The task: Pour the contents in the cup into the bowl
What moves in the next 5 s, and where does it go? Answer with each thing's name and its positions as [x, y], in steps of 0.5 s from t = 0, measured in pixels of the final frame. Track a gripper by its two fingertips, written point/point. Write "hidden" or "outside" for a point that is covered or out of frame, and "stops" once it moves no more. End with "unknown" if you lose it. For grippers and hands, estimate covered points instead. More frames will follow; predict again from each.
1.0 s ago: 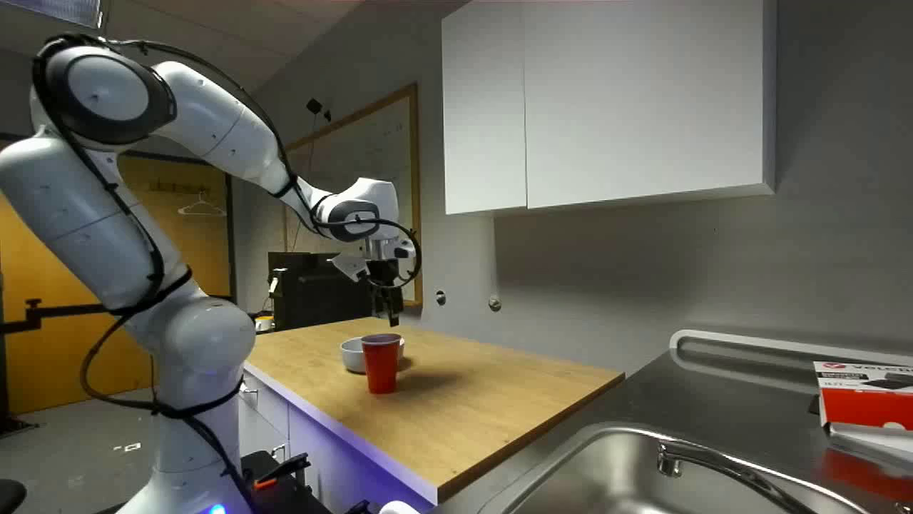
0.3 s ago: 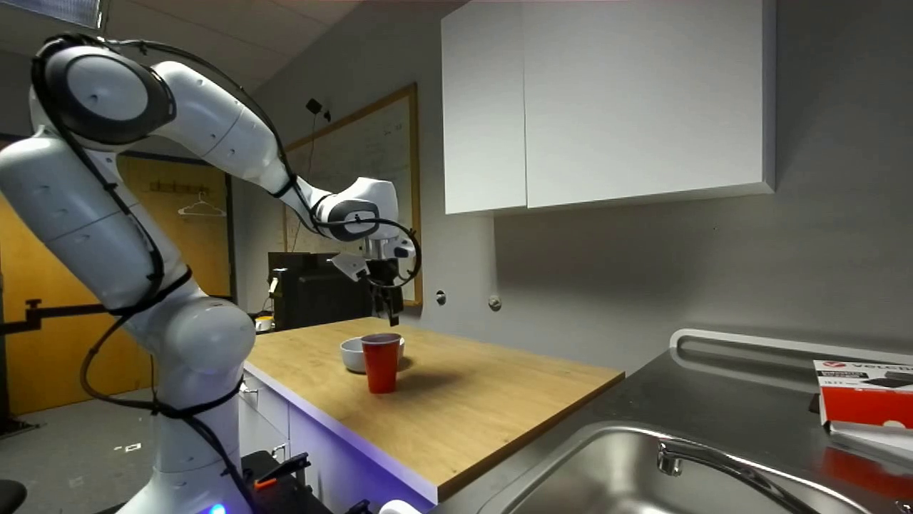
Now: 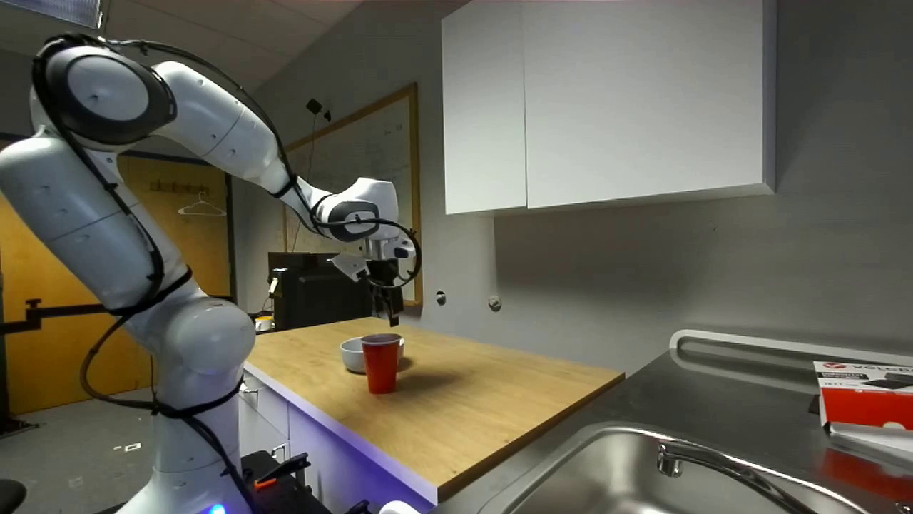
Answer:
red plastic cup: [381, 363] [381, 363] [381, 363] [381, 363] [381, 363] [382, 363] [385, 364] [388, 365] [390, 359] [393, 342] [396, 325]
gripper: [394, 325]/[379, 312] [394, 325]/[379, 312] [399, 331]/[385, 317] [409, 339]/[399, 325] [393, 354]/[388, 337] [386, 344]/[378, 329] [396, 355]/[385, 342] [399, 369]/[394, 362] [399, 365]/[398, 365] [392, 339]/[392, 339] [398, 316]/[398, 316]

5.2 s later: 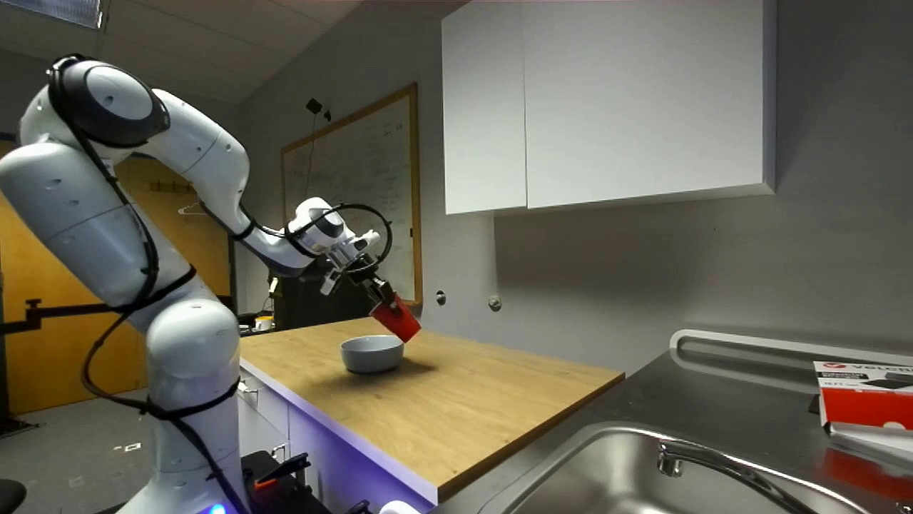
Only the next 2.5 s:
red plastic cup: [397, 318] [391, 316] [387, 298] [385, 292] [383, 286] [381, 280]
gripper: [400, 313]/[400, 313] [393, 308]/[393, 308] [385, 290]/[385, 291] [376, 282]/[376, 283] [378, 277]/[378, 277] [378, 272]/[378, 272]

